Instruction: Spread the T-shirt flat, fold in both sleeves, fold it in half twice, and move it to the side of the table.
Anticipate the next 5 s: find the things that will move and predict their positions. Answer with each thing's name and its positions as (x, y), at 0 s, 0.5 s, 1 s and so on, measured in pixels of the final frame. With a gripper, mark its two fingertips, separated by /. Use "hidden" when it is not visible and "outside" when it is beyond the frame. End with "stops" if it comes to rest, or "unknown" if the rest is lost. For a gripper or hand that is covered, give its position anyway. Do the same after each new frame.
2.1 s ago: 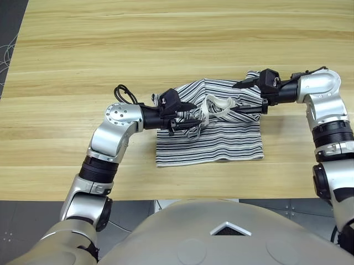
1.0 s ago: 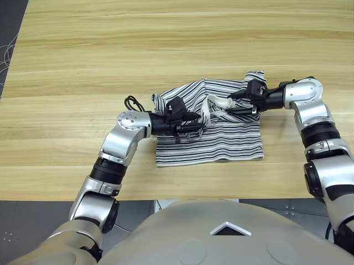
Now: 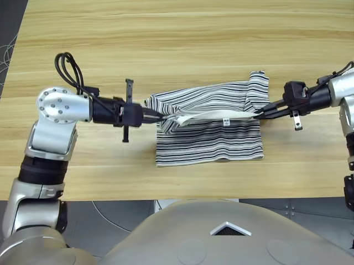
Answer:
black and white striped T-shirt: (209, 122) (205, 115) (201, 102) (200, 101) (198, 99) (198, 101) (195, 111) (190, 126) (188, 133) (190, 128) (191, 124)
left gripper: (164, 116)/(164, 119) (150, 79)/(149, 83) (151, 37)/(151, 43) (168, 55)/(169, 65) (185, 73)/(187, 87) (182, 98)/(180, 108) (177, 118)/(172, 127) (172, 135)/(163, 144) (169, 143)/(158, 151) (170, 134)/(160, 142) (172, 124)/(165, 133)
right gripper: (254, 113)/(253, 117) (243, 85)/(243, 89) (229, 52)/(228, 58) (218, 61)/(216, 71) (207, 70)/(203, 84) (225, 92)/(224, 106) (231, 91)/(230, 105) (230, 74)/(227, 89) (230, 68)/(227, 78) (227, 72)/(225, 76) (221, 69)/(219, 74)

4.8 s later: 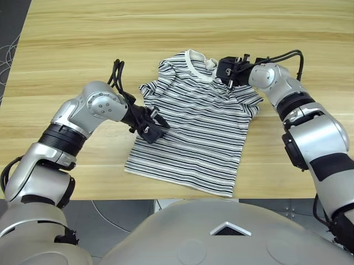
black and white striped T-shirt: (191, 124) (191, 123) (191, 122) (190, 121) (194, 118) (192, 119) (192, 119) (192, 119) (190, 117) (184, 111) (185, 110)
left gripper: (170, 128)/(163, 136) (174, 120)/(167, 129) (177, 112)/(172, 122) (180, 104)/(177, 115) (190, 97)/(188, 108) (177, 108)/(174, 119) (175, 104)/(174, 118) (171, 54)/(176, 72) (155, 60)/(163, 72) (141, 68)/(146, 72) (119, 67)/(125, 74)
right gripper: (218, 70)/(216, 74) (225, 69)/(223, 74) (232, 68)/(230, 73) (239, 68)/(237, 73) (220, 33)/(216, 52) (245, 37)/(237, 52) (257, 57)/(247, 66) (255, 63)/(246, 70) (251, 63)/(242, 73) (252, 70)/(246, 79) (253, 70)/(249, 77)

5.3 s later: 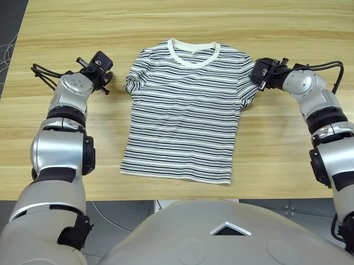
left gripper: (105, 67)/(112, 75) (115, 67)/(121, 73) (125, 66)/(129, 72) (125, 64)/(133, 72) (111, 64)/(119, 71) (118, 69)/(123, 76) (129, 75)/(132, 83) (131, 79)/(136, 87) (134, 80)/(142, 88) (130, 77)/(139, 86) (143, 82)/(150, 88)
right gripper: (253, 71)/(250, 76) (252, 72)/(249, 77) (251, 73)/(249, 78) (245, 66)/(240, 79) (248, 43)/(240, 60) (252, 38)/(243, 55) (253, 39)/(245, 55) (254, 40)/(246, 57) (255, 42)/(247, 58) (254, 44)/(246, 60) (252, 45)/(244, 62)

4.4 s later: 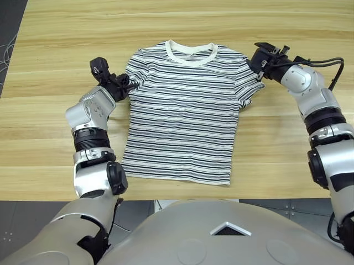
black and white striped T-shirt: (186, 110) (187, 111) (189, 112) (190, 112) (191, 114) (191, 115) (191, 115) (191, 115) (189, 112) (185, 107) (182, 103)
left gripper: (127, 76)/(137, 85) (141, 81)/(148, 88) (154, 85)/(159, 90) (167, 90)/(170, 93) (171, 68)/(181, 81) (141, 44)/(157, 59) (135, 49)/(149, 60) (157, 56)/(169, 63) (161, 51)/(172, 58) (156, 49)/(163, 54) (148, 43)/(155, 48)
right gripper: (254, 44)/(246, 60) (252, 45)/(244, 61) (250, 46)/(242, 63) (248, 47)/(241, 64) (247, 48)/(240, 64) (246, 48)/(239, 65) (246, 49)/(239, 65) (247, 48)/(240, 65) (245, 42)/(238, 60) (243, 33)/(234, 51) (242, 26)/(232, 44)

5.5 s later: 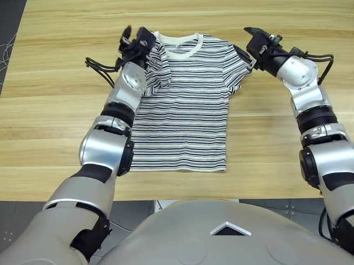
left gripper: (130, 25)/(151, 36) (85, 14)/(107, 20) (40, 2)/(64, 3) (32, 0)/(55, 0) (33, 0)/(57, 0) (39, 0)/(63, 0) (44, 0)/(67, 0) (57, 0)/(80, 4) (89, 0)/(108, 14) (116, 38)/(124, 56) (123, 131)/(117, 135)
right gripper: (243, 28)/(233, 45) (241, 46)/(236, 58) (238, 64)/(239, 71) (238, 68)/(240, 72) (239, 55)/(241, 59) (222, 42)/(224, 45) (200, 59)/(201, 62) (207, 61)/(207, 66) (247, 35)/(242, 45) (266, 57)/(264, 67) (245, 129)/(250, 133)

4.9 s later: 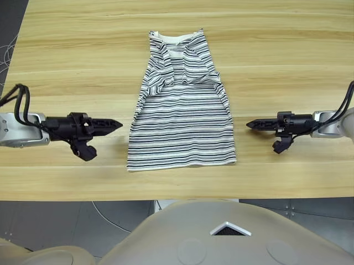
black and white striped T-shirt: (182, 103) (182, 104) (182, 104) (182, 104) (182, 102) (186, 105) (203, 138) (202, 128) (200, 119) (201, 112) (202, 110)
left gripper: (123, 125)/(116, 129) (126, 155)/(119, 161) (138, 153)/(131, 159) (144, 154)/(138, 158) (148, 151)/(146, 153) (163, 139)/(161, 142) (157, 169)/(156, 172) (157, 126)/(155, 128) (151, 95)/(150, 99) (149, 84)/(149, 87) (154, 88)/(154, 91)
right gripper: (246, 124)/(252, 128) (238, 150)/(245, 153) (230, 149)/(237, 153) (225, 150)/(231, 153) (224, 146)/(227, 148) (232, 137)/(234, 140) (261, 166)/(263, 169) (245, 123)/(247, 126) (247, 96)/(247, 100) (247, 82)/(247, 86) (237, 83)/(237, 87)

